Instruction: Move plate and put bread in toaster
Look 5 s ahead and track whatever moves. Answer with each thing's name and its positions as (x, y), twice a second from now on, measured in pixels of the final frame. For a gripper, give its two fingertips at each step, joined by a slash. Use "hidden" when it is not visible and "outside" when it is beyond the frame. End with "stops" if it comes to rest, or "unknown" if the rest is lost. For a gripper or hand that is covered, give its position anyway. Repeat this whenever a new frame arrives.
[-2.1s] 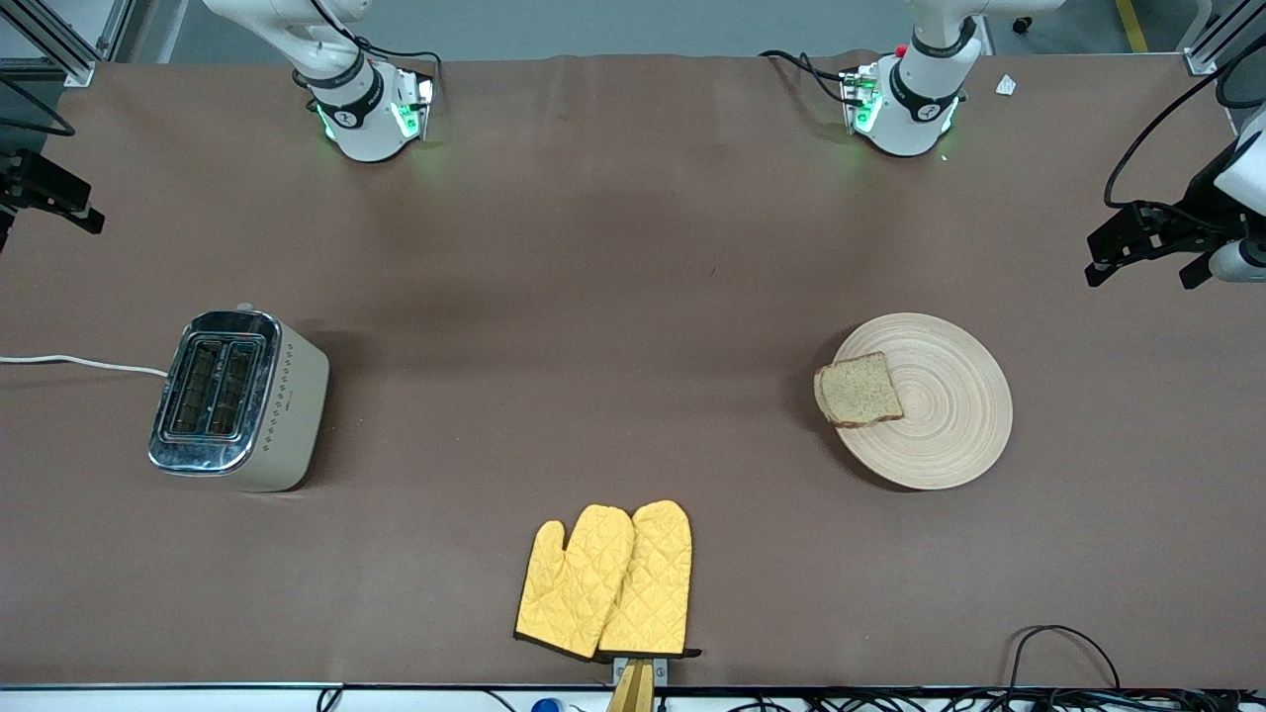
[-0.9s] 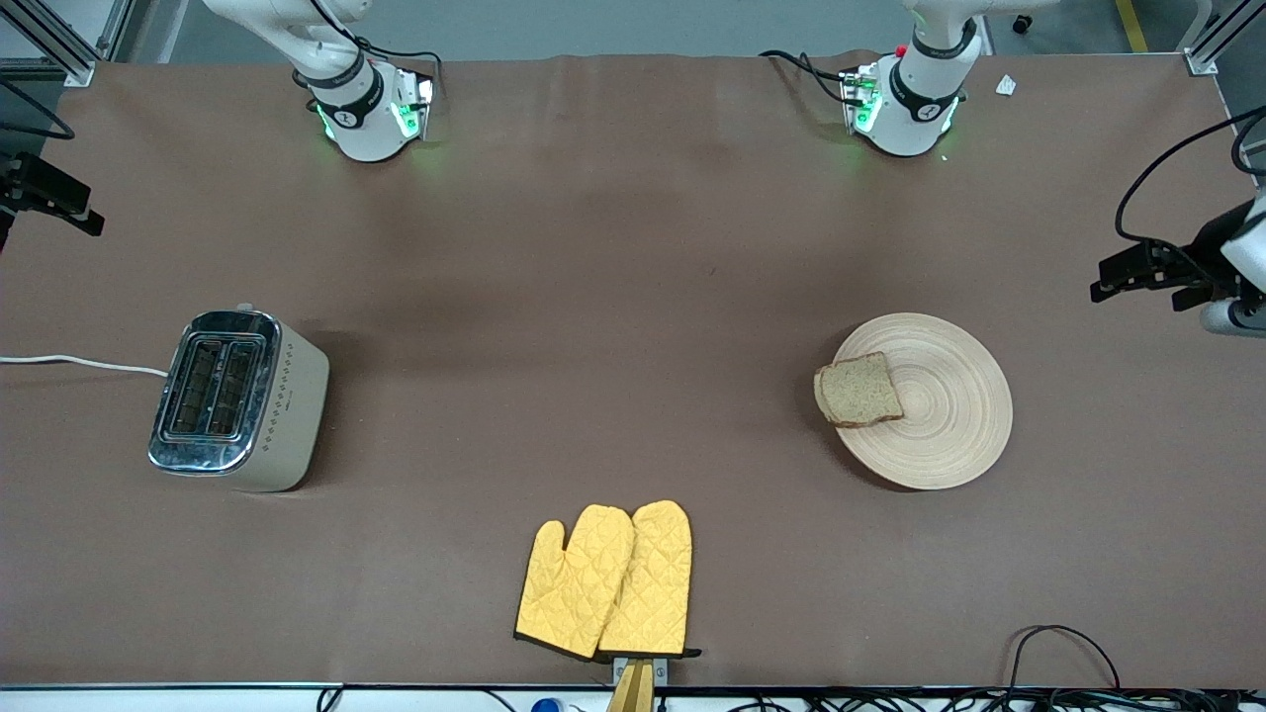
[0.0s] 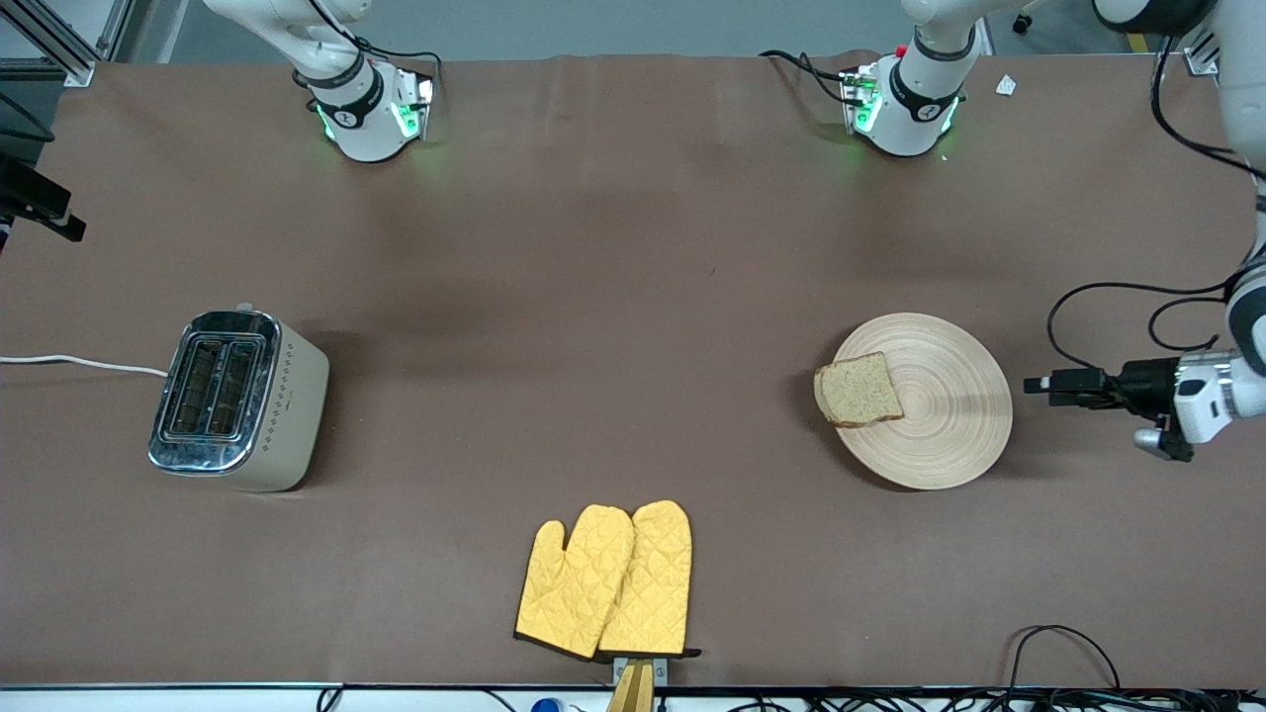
round wooden plate: (922, 401) (922, 401) (919, 401) (903, 399) (849, 403) (730, 425) (595, 435) (523, 407) (510, 408) stops
slice of bread: (858, 392) (858, 392) (855, 391) (837, 388) (781, 390) (661, 416) (528, 436) (462, 411) (449, 408) stops
robot's left gripper: (1026, 387)/(1050, 399) (992, 401)/(1011, 413) (987, 405)/(997, 413) (987, 409)/(989, 412) (932, 418)/(933, 420) (823, 445)/(825, 446) (661, 433)/(664, 433) (596, 402)/(599, 403) (583, 407)/(587, 408) (602, 433)/(628, 439) (712, 451)/(749, 467)
robot's right gripper: outside/(79, 234) outside/(83, 238) outside/(83, 238) outside/(82, 237) outside/(60, 237) outside/(87, 245) (34, 254)/(121, 252) (45, 253)/(131, 249) (59, 249)/(143, 245) (136, 272)/(211, 269) (267, 327)/(335, 323)

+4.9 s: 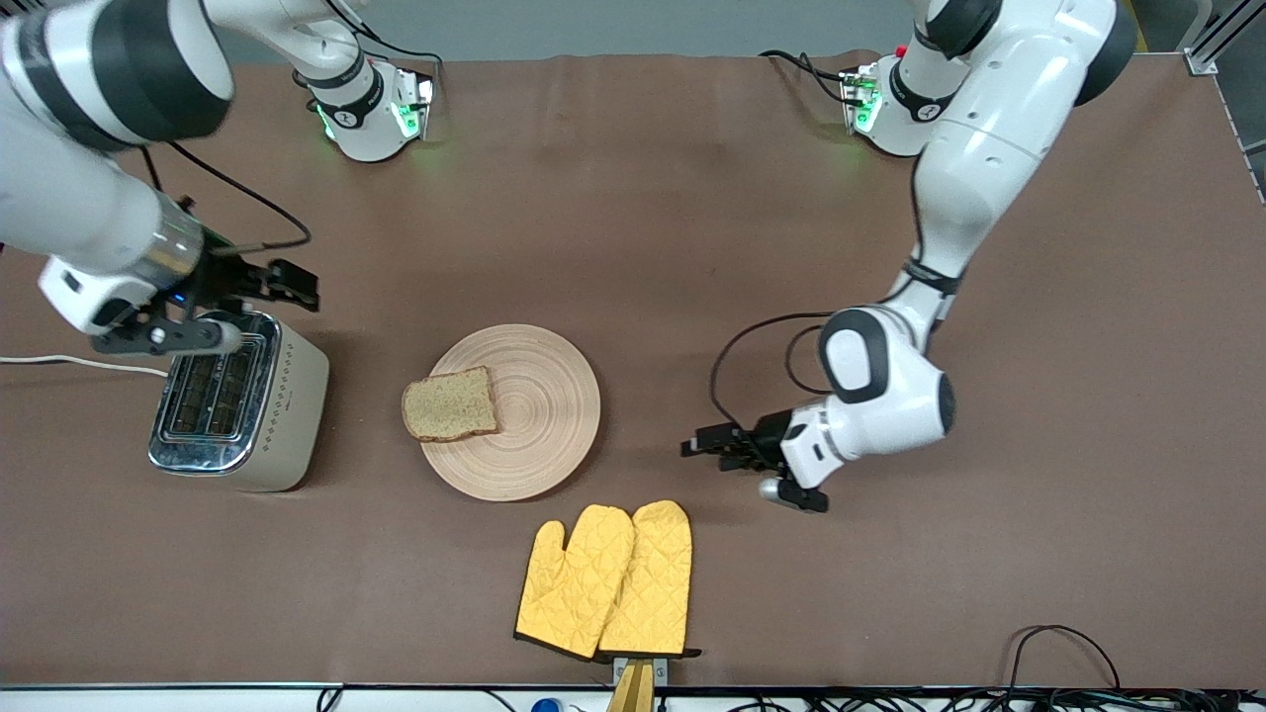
slice of bread: (449, 405) (449, 405) (449, 405) (449, 405) (449, 405) (449, 405) (445, 404) (413, 390) (332, 367) (238, 370) (193, 394)
robot's left gripper: (682, 450)/(717, 463) (852, 431)/(898, 456) (960, 348)/(1030, 375) (1011, 305)/(1095, 326) (1025, 299)/(1110, 311) (1038, 278)/(1126, 283) stops
robot's right gripper: (243, 309)/(313, 305) (316, 383)/(377, 380) (360, 402)/(414, 400) (372, 400)/(421, 400) (388, 400)/(424, 402) (402, 402)/(408, 402) (403, 400)/(405, 400) (383, 383)/(384, 383) (275, 360)/(277, 360) (172, 351)/(175, 352) (153, 363)/(156, 364)

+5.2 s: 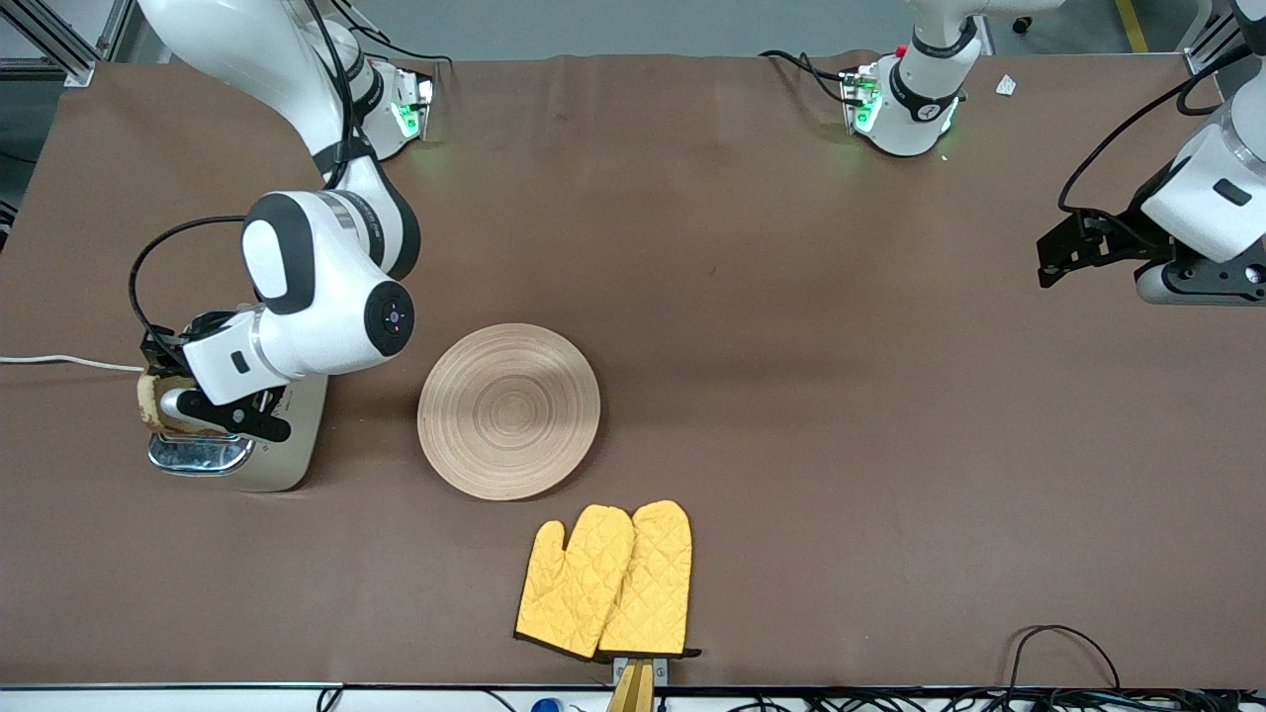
slice of bread: (178, 401) (180, 397) (184, 392) (193, 389) (205, 389) (219, 393) (227, 394) stops
robot's right gripper: (150, 368)/(153, 369) (148, 357)/(150, 358) (155, 350)/(157, 352) (167, 347)/(169, 348) (177, 349)/(179, 350) (199, 340)/(210, 346) (192, 327)/(250, 358) (200, 307)/(273, 337) (205, 273)/(286, 301) (90, 253)/(177, 266) (46, 249)/(132, 249)

